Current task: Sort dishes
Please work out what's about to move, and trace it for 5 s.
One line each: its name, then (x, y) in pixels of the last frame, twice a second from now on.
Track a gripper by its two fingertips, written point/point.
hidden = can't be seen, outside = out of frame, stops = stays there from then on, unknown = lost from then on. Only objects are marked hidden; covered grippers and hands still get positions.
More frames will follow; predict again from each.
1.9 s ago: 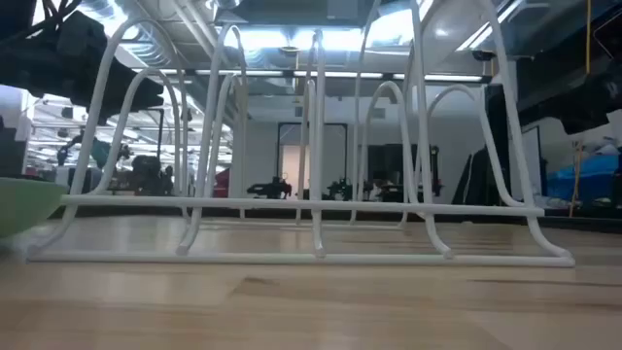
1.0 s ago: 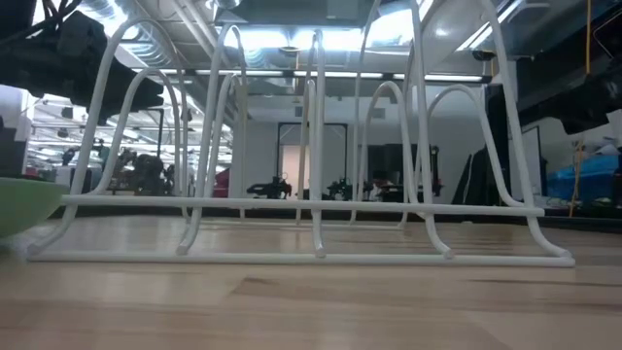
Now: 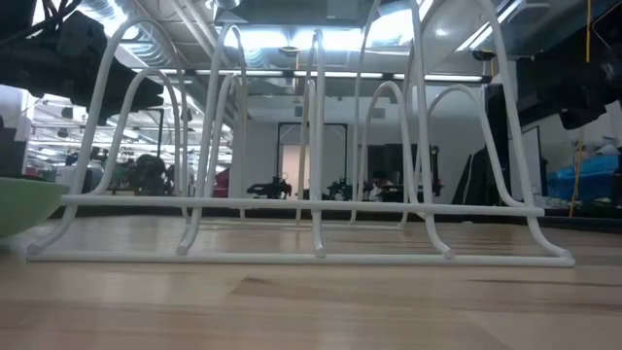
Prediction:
brown plate: hidden hidden hidden hidden hidden hidden hidden hidden hidden (5, 92) (17, 49)
left gripper: (162, 88)/(162, 102) (163, 88)/(163, 101) (148, 37)/(155, 49) outside outside outside outside outside outside outside outside

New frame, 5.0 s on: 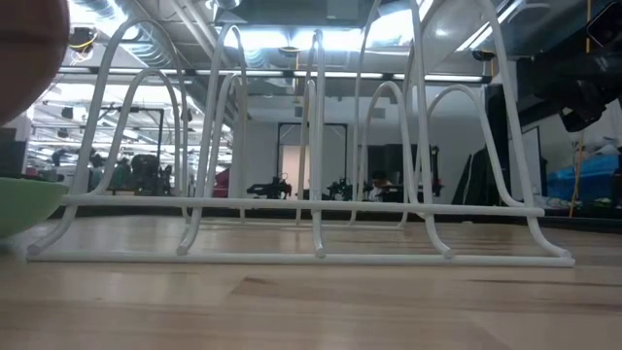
brown plate: (17, 49) (39, 23) (129, 3) (176, 4) (182, 18) (176, 58) (171, 91) (169, 94) (163, 98) (158, 119) (151, 130)
left gripper: outside outside outside outside outside (175, 12)/(199, 10) (173, 23)/(198, 20) (172, 26)/(197, 23) (167, 27)/(192, 23) (158, 42)/(185, 36) (152, 53)/(187, 45)

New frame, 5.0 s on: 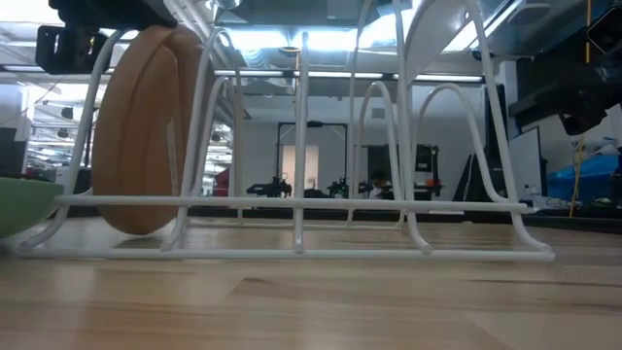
right gripper: (510, 108)/(517, 120) (510, 108)/(517, 120) (514, 101)/(519, 113) (522, 82)/(525, 97) (531, 64)/(531, 81) outside outside outside outside outside outside

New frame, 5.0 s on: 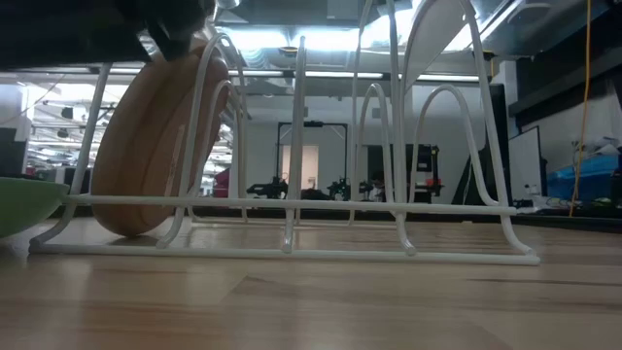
green bowl: (15, 207) (17, 194) (15, 205) (19, 206) stops

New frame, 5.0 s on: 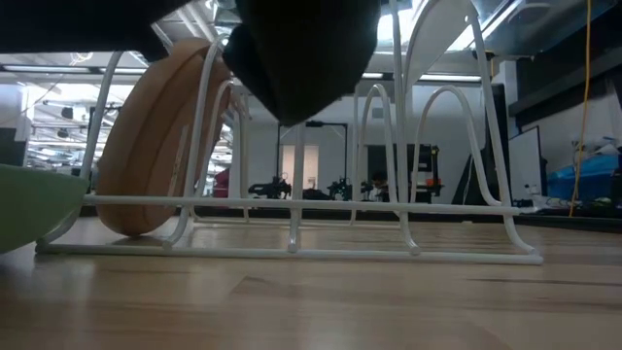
brown plate: (162, 137) (162, 137) (163, 137) (166, 139) (171, 140) stops

